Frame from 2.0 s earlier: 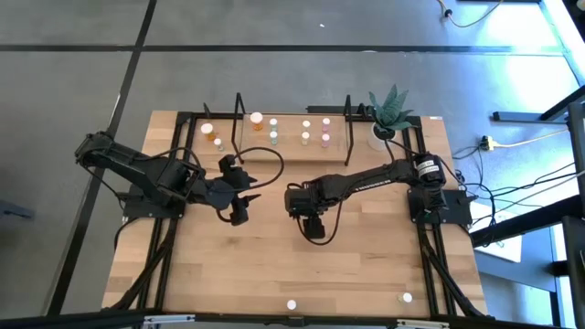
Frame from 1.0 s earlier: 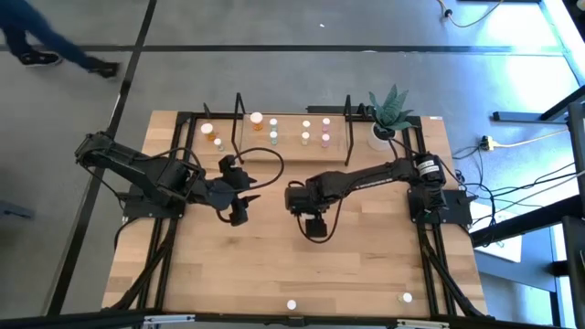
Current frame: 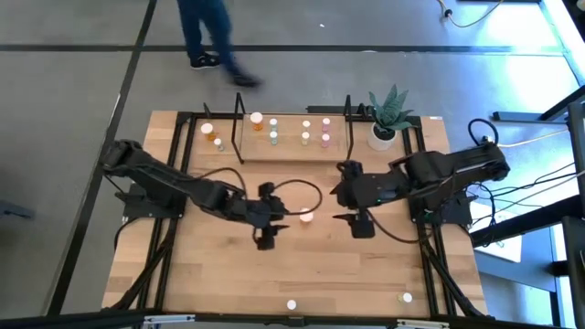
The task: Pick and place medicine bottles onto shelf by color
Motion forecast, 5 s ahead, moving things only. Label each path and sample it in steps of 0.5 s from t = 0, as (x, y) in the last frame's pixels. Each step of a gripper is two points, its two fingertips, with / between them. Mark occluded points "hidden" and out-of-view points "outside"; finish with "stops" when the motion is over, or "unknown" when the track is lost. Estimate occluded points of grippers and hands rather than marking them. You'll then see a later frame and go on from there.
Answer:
orange pill bottle with white cap: (306, 216) (306, 216) (306, 216) (307, 218) (309, 228) (304, 237) (297, 242) (297, 242) (297, 242) (297, 242) hidden
robot's left gripper: (288, 213)/(288, 226) (299, 215)/(299, 227) (300, 211)/(302, 223) (304, 206)/(307, 221) (306, 207)/(309, 224) (304, 206)/(311, 225) (282, 208)/(295, 221) (271, 235)/(288, 240) (265, 248)/(282, 250) (257, 242)/(274, 246) (239, 234)/(257, 243)
robot's right gripper: (333, 216)/(330, 194) (335, 216)/(332, 194) (335, 216)/(332, 194) (335, 216)/(332, 194) (335, 217)/(332, 194) (335, 217)/(332, 194) (334, 217)/(331, 194) (333, 217)/(331, 194) (333, 217)/(331, 194) (328, 221)/(329, 200) (307, 242)/(318, 227)

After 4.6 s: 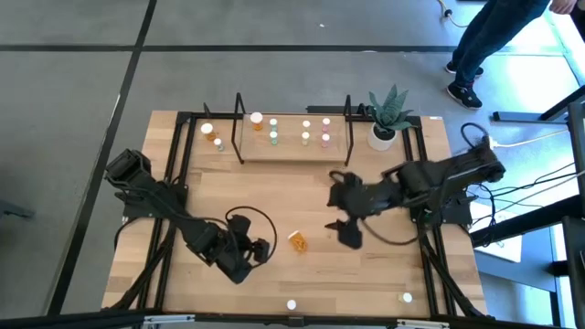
orange pill bottle with white cap: (297, 242) hidden hidden hidden hidden hidden hidden (249, 228) stops
robot's left gripper: (252, 240)/(269, 246) (238, 233)/(256, 242) (234, 228)/(251, 238) (234, 228)/(251, 238) (234, 228)/(251, 238) (234, 228)/(250, 240) (239, 223)/(250, 242) (240, 216)/(240, 241) (243, 218)/(242, 244) (243, 217)/(244, 242) (246, 214)/(247, 239)
robot's right gripper: (326, 227)/(328, 206) (302, 245)/(313, 231) (295, 253)/(307, 240) (296, 252)/(307, 239) (298, 251)/(306, 240) (294, 245)/(300, 236) (274, 234)/(278, 223) (252, 235)/(255, 223) (247, 236)/(250, 223) stops

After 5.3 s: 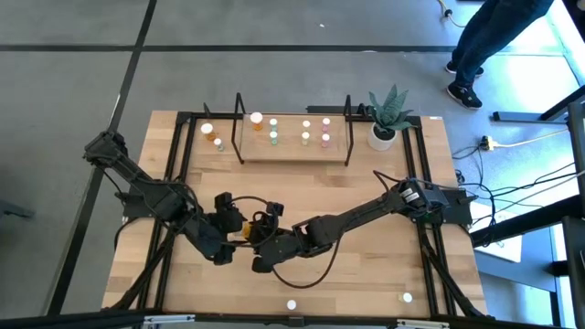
orange pill bottle with white cap: (245, 229) (245, 230) (245, 231) (243, 229) (242, 229) (241, 220) (236, 194) (245, 156) hidden hidden hidden
robot's left gripper: (247, 221)/(248, 241) (247, 224)/(247, 238) (248, 225)/(248, 239) (248, 225)/(249, 239) (243, 223)/(245, 237) (242, 218)/(244, 231) (235, 190)/(240, 201) (243, 151)/(248, 162) (256, 135)/(261, 145) (254, 127)/(260, 136) (255, 130)/(261, 138)
robot's right gripper: (247, 236)/(250, 223) (247, 236)/(250, 224) (246, 237)/(250, 224) (245, 237)/(249, 222) (250, 240)/(253, 225) (268, 231)/(272, 216) (288, 225)/(291, 209) (300, 214)/(303, 197) (300, 198)/(302, 182) (300, 182)/(302, 167) (299, 175)/(302, 160)

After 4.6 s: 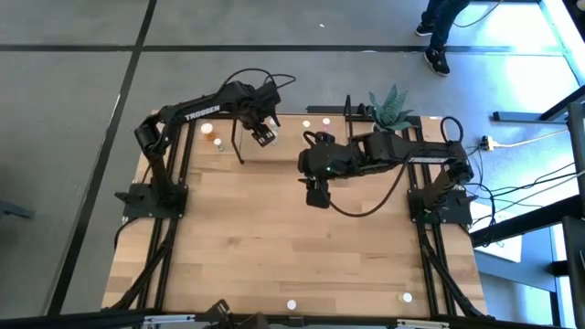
robot's left gripper: (254, 126)/(260, 134) (254, 131)/(260, 139) (255, 133)/(260, 141) (254, 133)/(260, 141) (254, 133)/(260, 141) (253, 133)/(260, 140) (253, 133)/(260, 140) (251, 132)/(261, 141) (252, 131)/(262, 140) (258, 124)/(268, 134) (265, 127)/(274, 137)
robot's right gripper: (300, 180)/(302, 165) (299, 175)/(302, 160) (299, 168)/(303, 153) (299, 163)/(303, 148) stops

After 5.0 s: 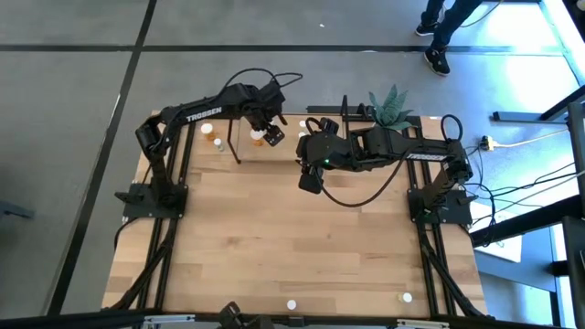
robot's left gripper: (265, 127)/(274, 137) (265, 128)/(275, 137) (266, 131)/(275, 139) (266, 131)/(275, 139) (266, 131)/(276, 140) (264, 132)/(274, 140) (262, 132)/(272, 141) (259, 134)/(269, 142) (255, 135)/(266, 143) (255, 135)/(265, 143) (251, 137)/(261, 146)

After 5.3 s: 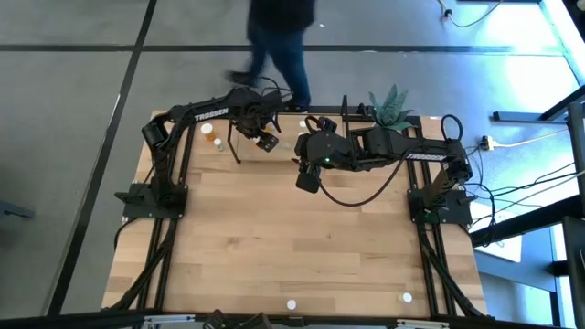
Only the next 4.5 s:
orange pill bottle with white cap: (261, 134) (262, 134) (263, 135) (264, 136) (265, 137) (265, 138) (260, 137) (251, 135) (256, 156) (246, 190)
robot's left gripper: (251, 138)/(262, 146) (253, 135)/(263, 144) (254, 134)/(264, 143) (255, 133)/(265, 142) (255, 137)/(265, 146) (257, 139)/(264, 145) (252, 143)/(260, 149) (244, 138)/(251, 146) (253, 157)/(259, 166) (241, 191)/(248, 199)

